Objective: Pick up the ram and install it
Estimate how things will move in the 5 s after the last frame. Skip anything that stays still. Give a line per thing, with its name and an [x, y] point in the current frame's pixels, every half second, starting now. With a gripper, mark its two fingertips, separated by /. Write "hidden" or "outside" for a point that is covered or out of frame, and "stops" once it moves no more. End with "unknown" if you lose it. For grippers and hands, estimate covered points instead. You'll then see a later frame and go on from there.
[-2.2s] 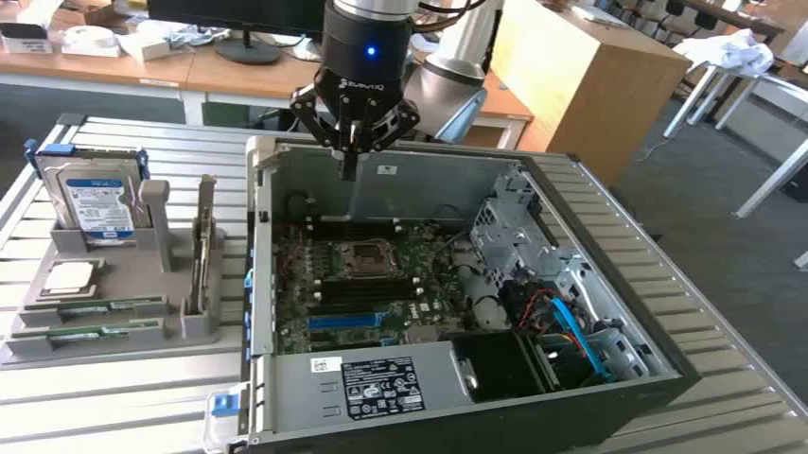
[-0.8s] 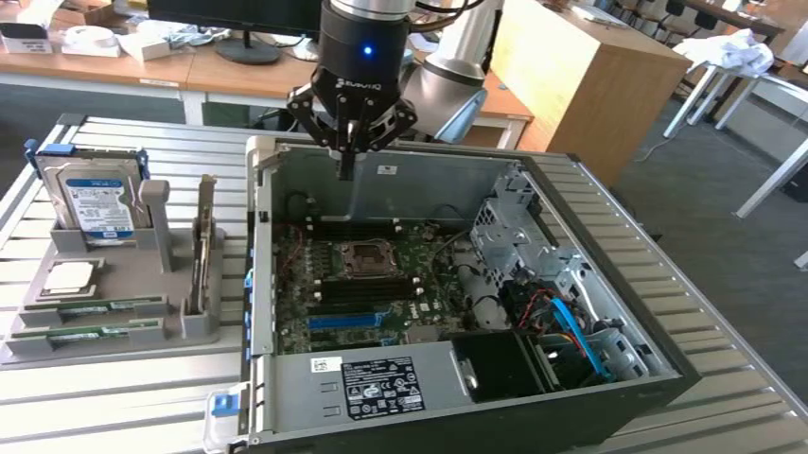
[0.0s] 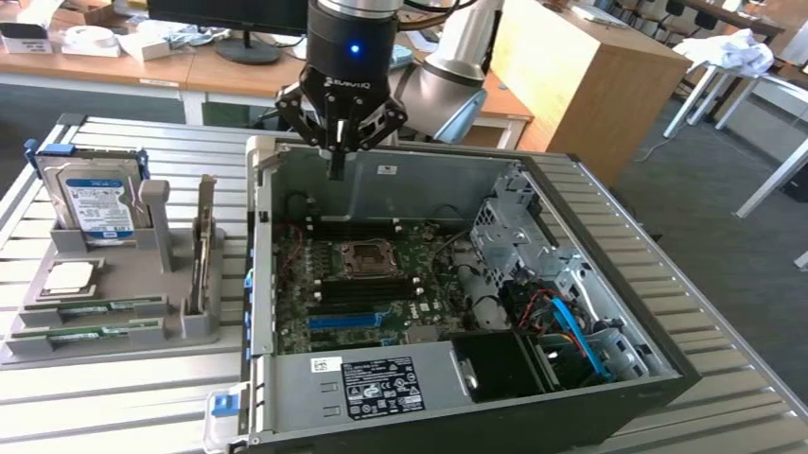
gripper: [336, 175]/[336, 175] [329, 175]/[329, 175] [319, 175]/[318, 175] [311, 174]/[311, 174] [304, 174]/[304, 174] [296, 174]/[296, 174] [290, 174]/[289, 174] [282, 173]/[282, 173] [273, 173]/[273, 173] [263, 172]/[263, 172] [253, 172]/[253, 172]

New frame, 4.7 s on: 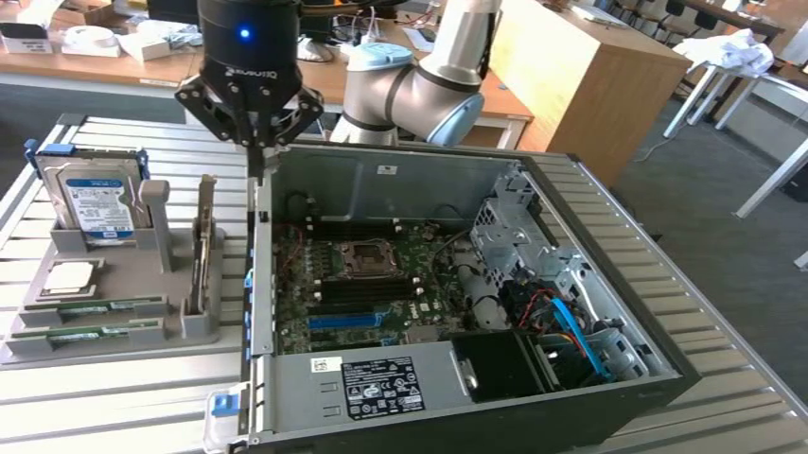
gripper: [258, 172]/[258, 172] [249, 172]/[249, 172] [241, 172]/[241, 172] [232, 171]/[232, 171] [224, 171]/[223, 171] [214, 171]/[214, 171] [203, 170]/[203, 170] [192, 170]/[191, 170] [181, 169]/[181, 169] [170, 169]/[169, 169] [160, 169]/[160, 169]

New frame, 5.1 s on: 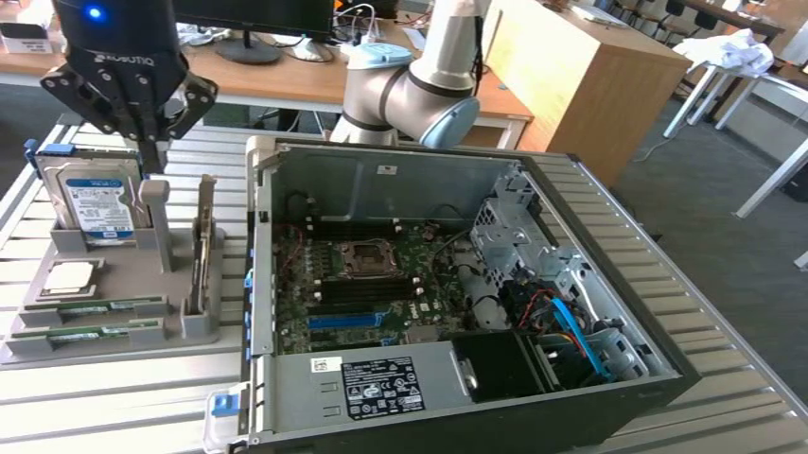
gripper: [158, 168]/[158, 168] [147, 168]/[147, 168] [136, 168]/[136, 168] [125, 167]/[125, 167] [113, 167]/[113, 167] [102, 166]/[102, 166] [91, 166]/[91, 166] [81, 166]/[81, 166] [71, 166]/[71, 166] [64, 166]/[64, 166] [64, 166]/[64, 166]

